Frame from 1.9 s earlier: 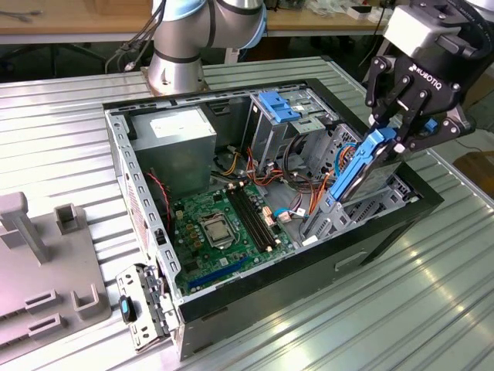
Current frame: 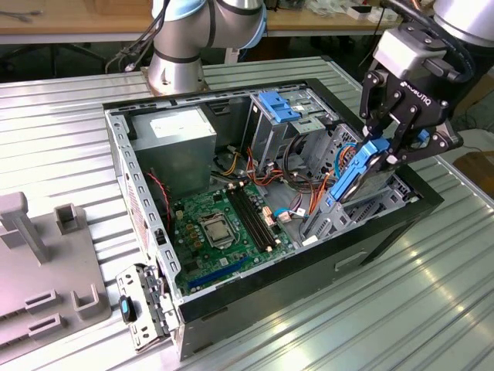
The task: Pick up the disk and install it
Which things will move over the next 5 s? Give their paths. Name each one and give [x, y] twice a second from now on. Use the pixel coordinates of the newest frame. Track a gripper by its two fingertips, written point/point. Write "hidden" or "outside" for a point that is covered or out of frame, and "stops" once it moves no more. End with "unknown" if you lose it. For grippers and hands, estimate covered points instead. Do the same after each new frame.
hard disk in blue caddy: [370, 174] [368, 176] [367, 178] [365, 180] [364, 183] [362, 185] [361, 187] [360, 189] stops
gripper: [369, 150]/[381, 164] [367, 153]/[380, 167] [366, 156]/[378, 170] [364, 159]/[377, 173] [363, 162]/[375, 176] [361, 166]/[373, 180] [359, 169]/[371, 183] [358, 171]/[370, 185] [357, 174]/[368, 188] stops

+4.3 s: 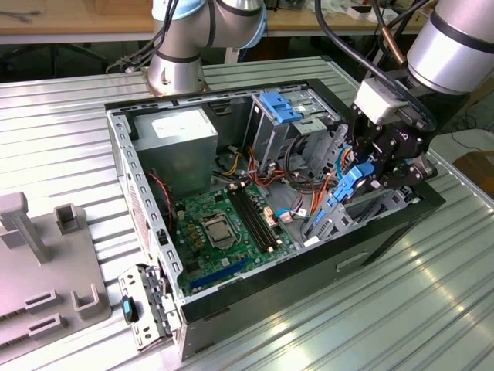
hard disk in blue caddy: [359, 191] [359, 191] [359, 191] [359, 191] [359, 191] [359, 191] [356, 195] [353, 199] [349, 203] [346, 206] [345, 208]
gripper: [356, 175]/[368, 189] [356, 175]/[367, 189] [355, 173]/[369, 190] [355, 173]/[369, 190] [357, 171]/[371, 188] [358, 168]/[373, 185] [360, 165]/[375, 182] [362, 161]/[377, 178] [362, 160]/[378, 177] [368, 165]/[375, 172] [380, 167]/[380, 167]

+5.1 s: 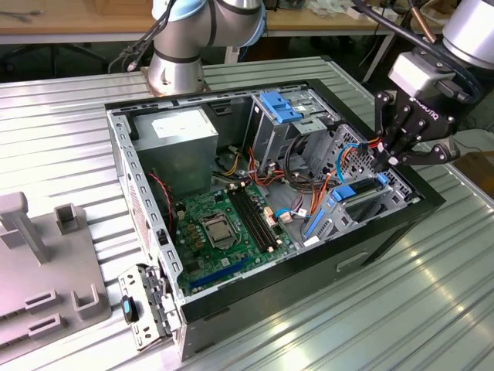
gripper: [382, 166]/[382, 167] [388, 165]/[389, 165] [392, 164]/[392, 165] [391, 164]/[391, 165] [387, 158]/[387, 159] [386, 153]/[386, 153] [386, 153]/[387, 153] [386, 153]/[386, 153] [386, 153]/[386, 153] [385, 151]/[389, 154] [386, 149]/[393, 153]

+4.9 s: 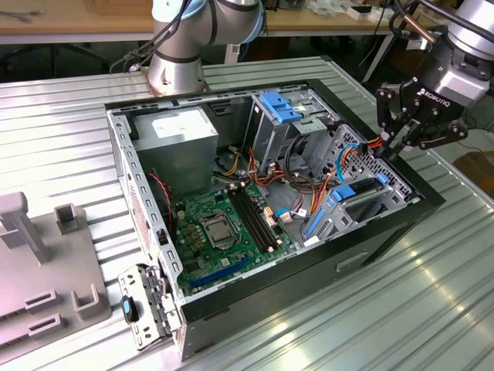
gripper: [387, 150]/[392, 153] [386, 148]/[395, 152] [383, 145]/[392, 149] [378, 140]/[387, 144] [375, 139]/[384, 143] [377, 140]/[385, 143] [379, 139]/[387, 141] [382, 137]/[391, 139] [384, 134]/[393, 136] stops

